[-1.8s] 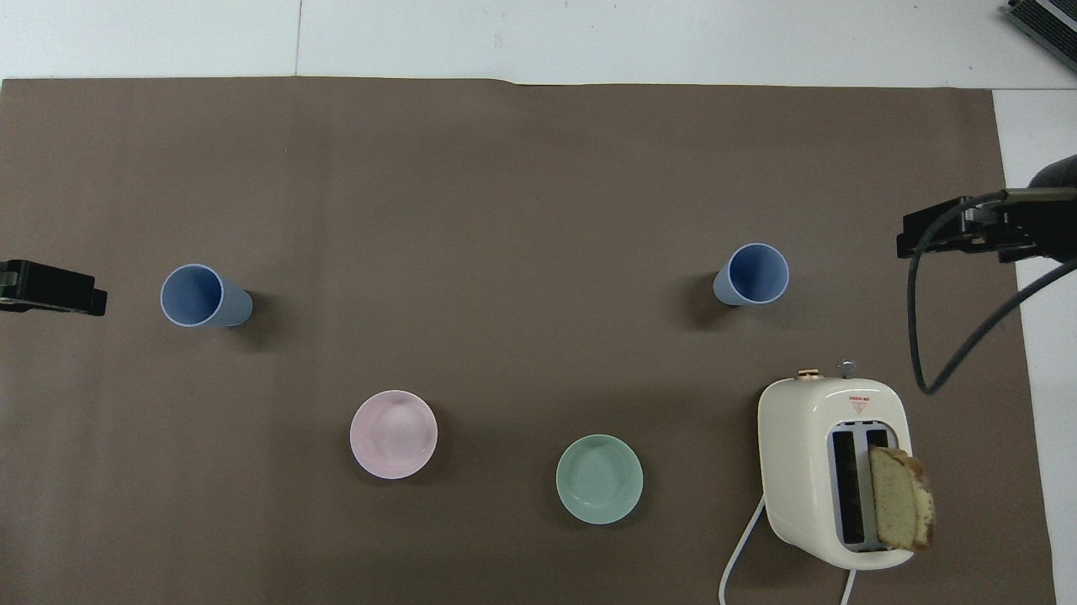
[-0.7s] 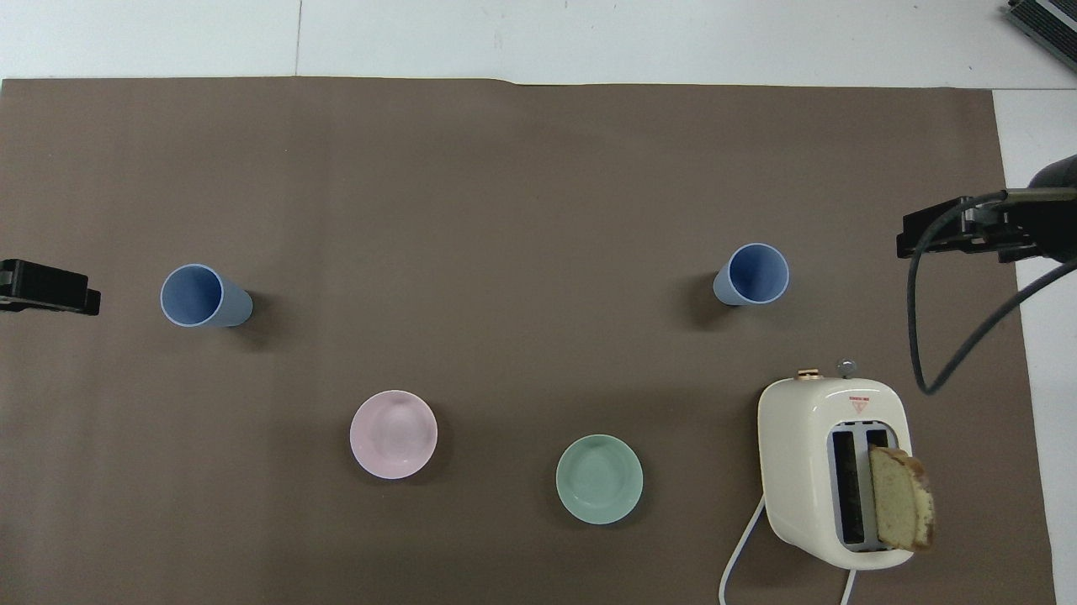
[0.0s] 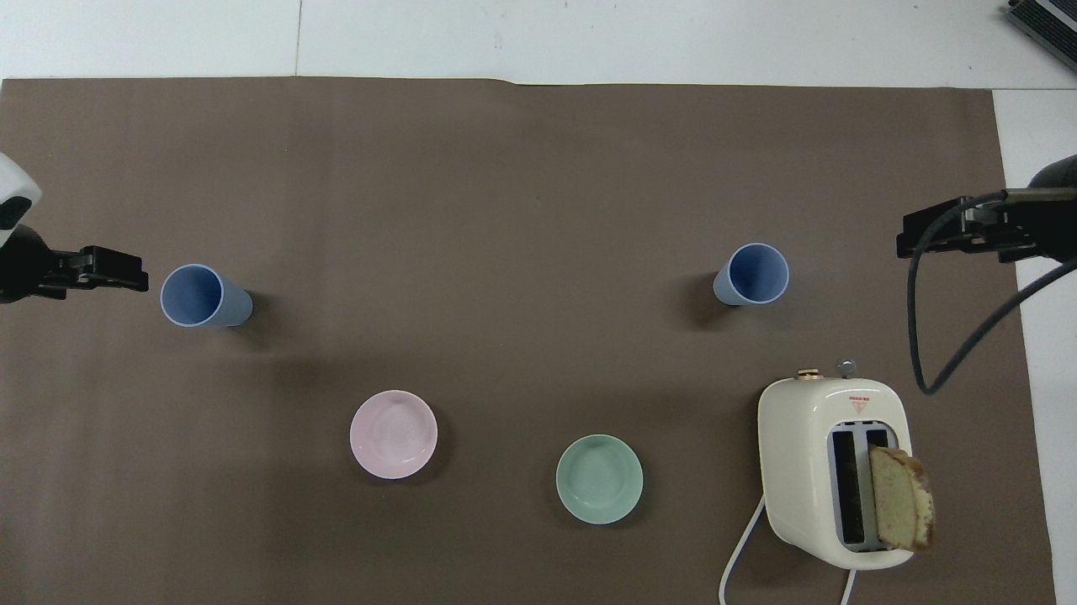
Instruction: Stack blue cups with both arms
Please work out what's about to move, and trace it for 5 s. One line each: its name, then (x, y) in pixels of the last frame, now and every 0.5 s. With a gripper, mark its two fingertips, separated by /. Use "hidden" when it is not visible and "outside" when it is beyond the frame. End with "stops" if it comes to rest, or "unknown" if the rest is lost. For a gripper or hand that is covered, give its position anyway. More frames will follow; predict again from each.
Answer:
blue cup: (204, 297) (204, 297) (204, 297) (203, 276) (276, 248) (425, 262) (499, 282) stops
robot's left gripper: (136, 280)/(57, 288) (181, 286)/(114, 295) (192, 292)/(147, 298) (168, 279)/(165, 279) (207, 241)/(204, 242) (409, 263)/(405, 264) (475, 289)/(471, 290) (480, 291)/(477, 292) (476, 290)/(470, 292) (480, 267)/(427, 280) (394, 238)/(326, 251)
robot's right gripper: (1000, 250)/(904, 247) (1000, 250)/(904, 247) (1000, 250)/(904, 247) (1000, 250)/(904, 247) (1000, 250)/(904, 247) (1000, 250)/(904, 247) (1000, 250)/(904, 247) (1000, 250)/(904, 247) (999, 251)/(904, 247) (999, 252)/(904, 248) (962, 256)/(872, 254)

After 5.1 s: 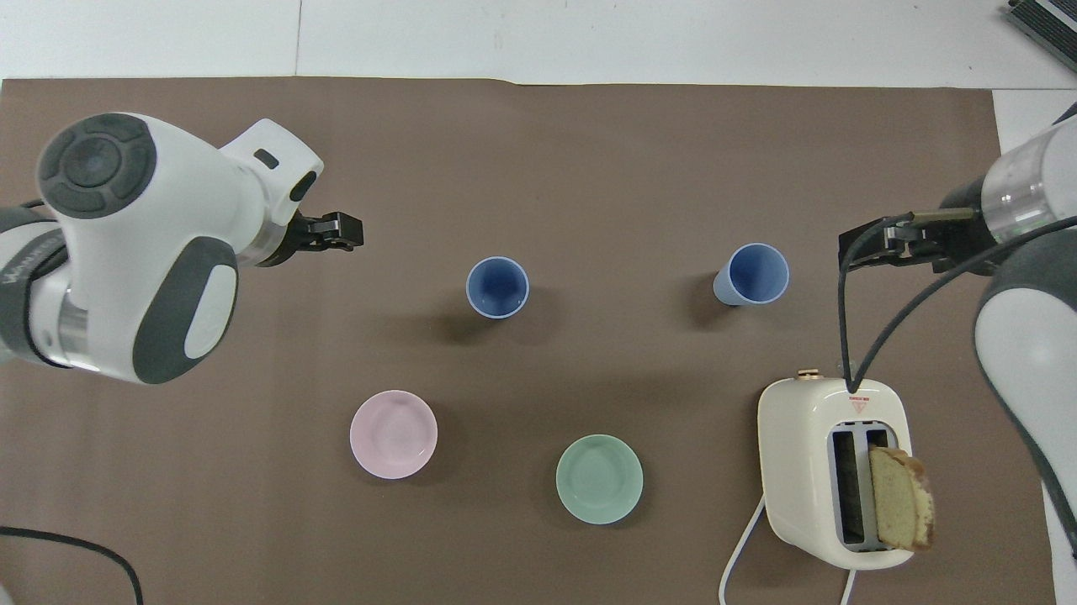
robot's left gripper: (354, 239)/(282, 248) (242, 264)/(161, 259) (167, 279)/(73, 272) (133, 294)/(29, 288) (126, 291)/(23, 286) (130, 301)/(28, 296) (127, 305)/(25, 298) (117, 307)/(16, 302) stops
robot's right gripper: (933, 262)/(846, 262) (817, 271)/(744, 276) (752, 271)/(688, 277) (756, 273)/(692, 279) (754, 277)/(691, 284) (729, 286)/(708, 289) (729, 286)/(724, 287) (752, 273)/(748, 274) (671, 265)/(666, 266) (567, 261)/(562, 262) (503, 285)/(499, 286)

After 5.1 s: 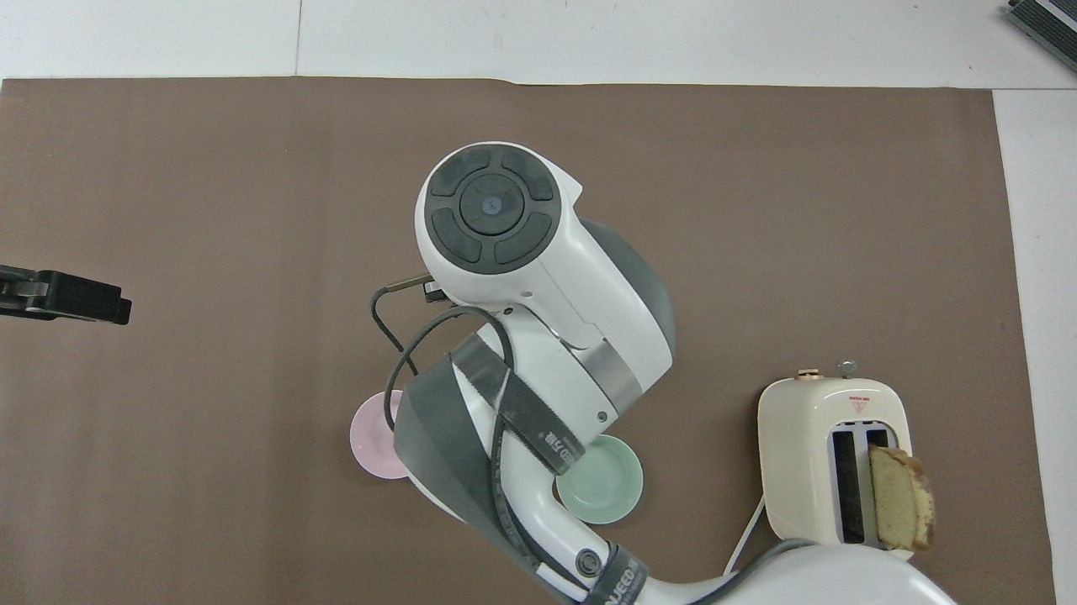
robot's right gripper: (496, 285)/(492, 286) (473, 292)/(469, 293) (481, 285)/(477, 286) (482, 289)/(478, 290) (485, 293)/(481, 293) (500, 284)/(456, 293) (532, 263)/(462, 276) (660, 212)/(580, 219) (806, 194)/(716, 204) (915, 192)/(820, 201) (989, 214)/(894, 219)

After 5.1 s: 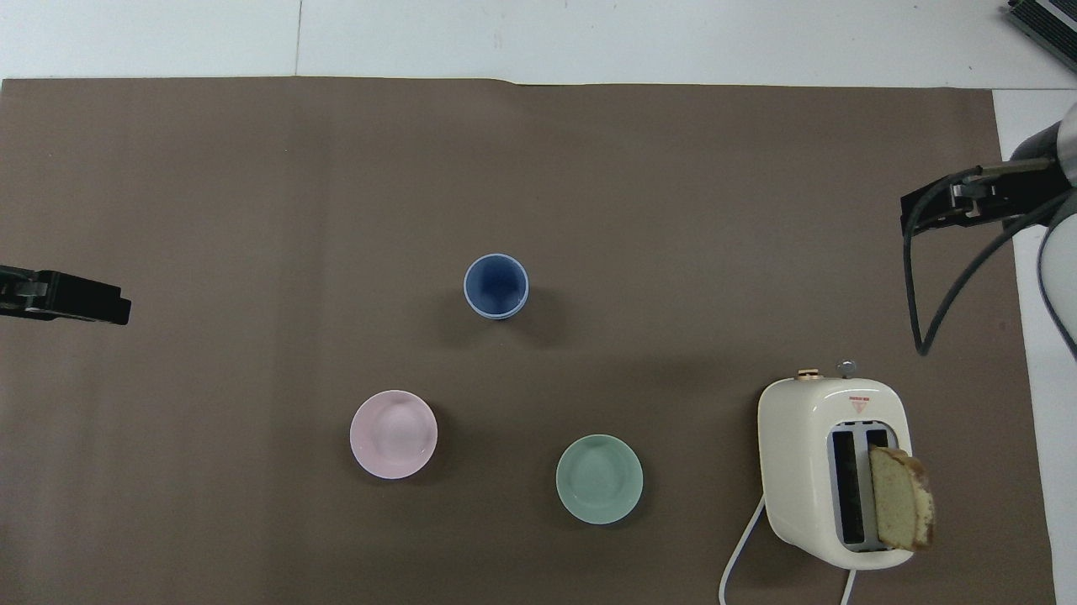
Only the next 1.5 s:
robot's right gripper: (1004, 221)/(908, 226) (1001, 237)/(903, 244) (999, 240)/(901, 247) (976, 243)/(883, 249)

